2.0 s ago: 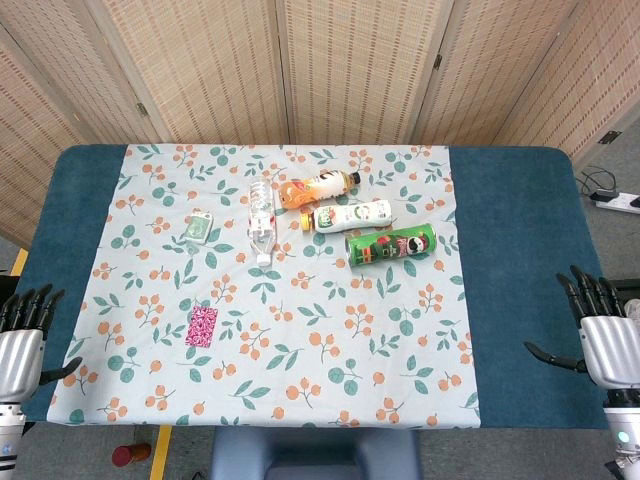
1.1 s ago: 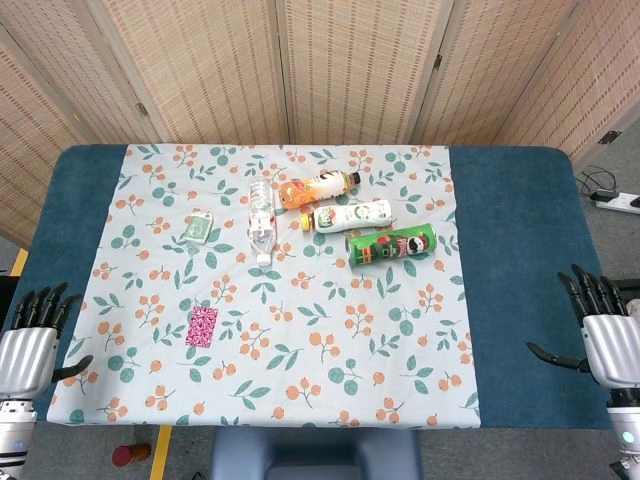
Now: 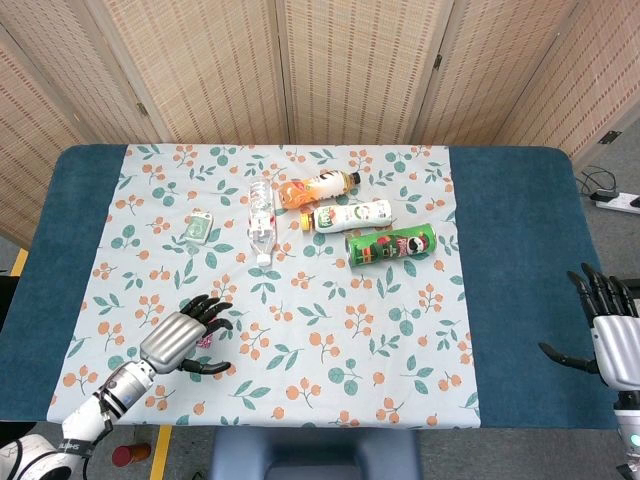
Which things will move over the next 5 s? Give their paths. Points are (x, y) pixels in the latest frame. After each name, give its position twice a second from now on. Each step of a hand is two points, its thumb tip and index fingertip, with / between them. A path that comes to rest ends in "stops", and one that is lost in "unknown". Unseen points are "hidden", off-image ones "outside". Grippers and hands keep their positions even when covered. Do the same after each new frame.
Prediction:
pink patterned playing card: (201, 327) (201, 327) (201, 327) (197, 325) (169, 324) (156, 324) stops
pink patterned playing card: (201, 327) (201, 327) (201, 327) (199, 325) (190, 324) (185, 323) (185, 323) (185, 323) (185, 323) (188, 315) (195, 309)
left robot hand: (230, 365)/(232, 327) (231, 356)/(226, 324) (223, 354)/(215, 326) (215, 352)/(205, 324) (189, 348)/(176, 323) (188, 347)/(174, 320) (195, 349)/(189, 315) (177, 349)/(187, 305) (173, 344)/(184, 302) (175, 334)/(184, 293) (181, 324)/(192, 282)
right robot hand: (540, 344)/(568, 272) (540, 344)/(569, 273) (538, 344)/(566, 273) (537, 343)/(565, 272) (537, 342)/(566, 271) (538, 341)/(568, 270) (541, 343)/(571, 271) (543, 344)/(574, 272) (544, 343)/(576, 272) (547, 345)/(579, 274) (548, 346)/(581, 275)

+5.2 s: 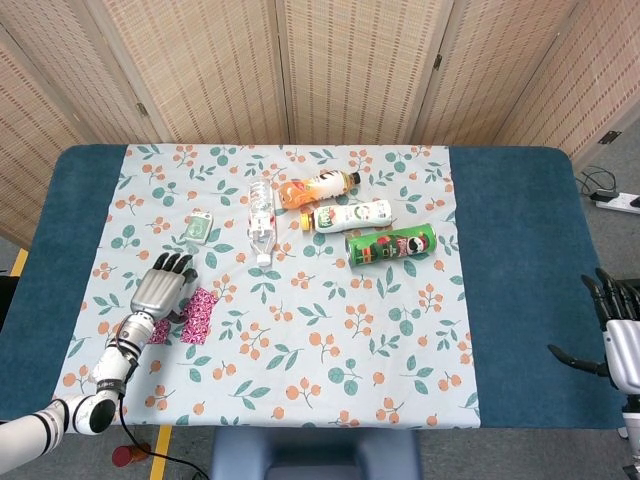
pink patterned playing card: (198, 306) (198, 307) (199, 308) (199, 307) (198, 306) (199, 307) (198, 306) (198, 302) (197, 298) (195, 292) (193, 287)
left robot hand: (184, 320)/(195, 278) (209, 327)/(204, 295) (217, 329)/(206, 311) (213, 324)/(200, 305) (207, 310)/(191, 289) (220, 318)/(205, 289) (209, 329)/(206, 281) (201, 322)/(203, 278) (201, 312)/(200, 269) (205, 302)/(203, 257) (210, 294)/(208, 247)

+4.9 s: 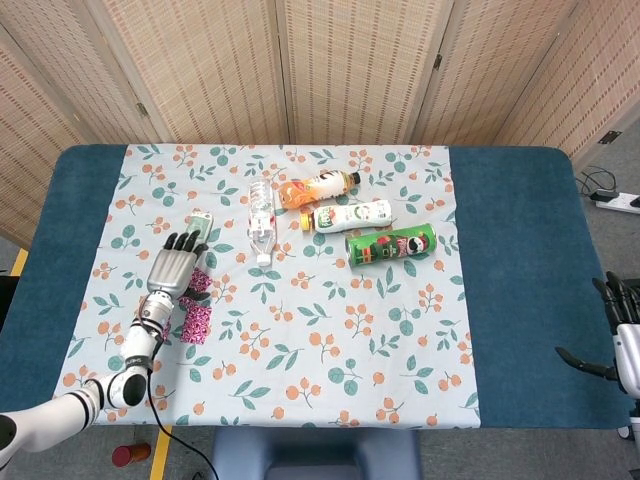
pink patterned playing card: (193, 286) (194, 289) (180, 290) hidden hidden (180, 289) stops
pink patterned playing card: (196, 325) (196, 325) (196, 325) (196, 325) (196, 325) (196, 325) (196, 325) (196, 325) (190, 325) (174, 324) (154, 323)
left robot hand: (209, 295)/(207, 248) (215, 290)/(212, 244) (194, 286)/(187, 239) (195, 307)/(196, 261) (196, 338)/(208, 290) (194, 348)/(206, 302) (194, 348)/(205, 302) (194, 348)/(203, 302) (187, 347)/(198, 303) (170, 345)/(180, 301) (149, 344)/(158, 300)

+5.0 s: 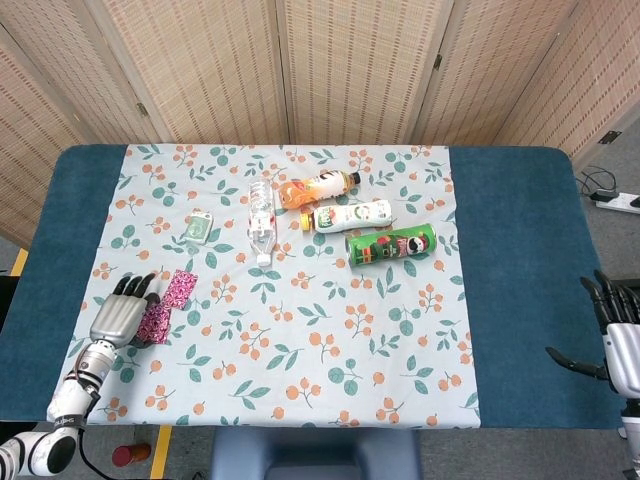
pink patterned playing card: (180, 289) (180, 289) (180, 289) (180, 289) (180, 289) (180, 290) (180, 290) (180, 290) (180, 290) (186, 290) (166, 299)
left robot hand: (149, 344)/(158, 300) (149, 345)/(158, 300) (152, 346)/(160, 301) (160, 341)/(165, 295) (172, 321)/(180, 272) (178, 313)/(187, 268) (179, 313)/(188, 269) (178, 313)/(187, 269) (177, 312)/(186, 268) (187, 308)/(191, 267) (161, 321)/(169, 276)
right robot hand: (546, 348)/(581, 278) (549, 350)/(585, 280) (551, 351)/(587, 281) (552, 351)/(590, 281) (555, 352)/(593, 282) (557, 354)/(596, 284) (558, 355)/(597, 285) (557, 354)/(595, 284) (558, 353)/(597, 284) (561, 350)/(601, 282) (556, 343)/(594, 274)

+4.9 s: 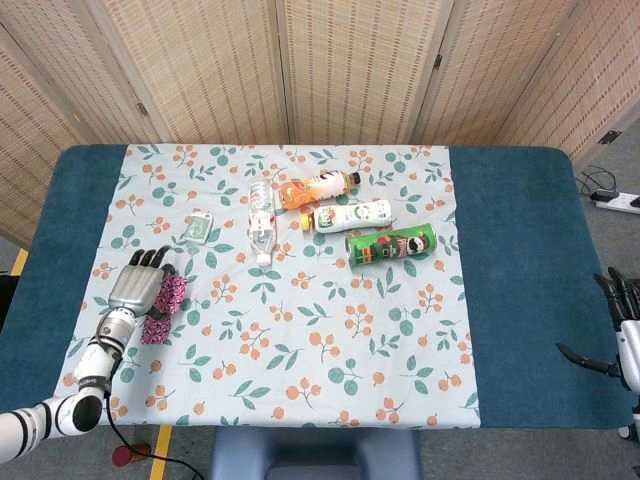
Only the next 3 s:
pink patterned playing card: (170, 294) (149, 320) (158, 324) stops
left robot hand: (165, 316)/(174, 271) (146, 343)/(148, 298) (155, 346)/(158, 301) (155, 346)/(158, 301) (154, 348)/(158, 301) (152, 339)/(154, 287) (117, 319)/(105, 267)

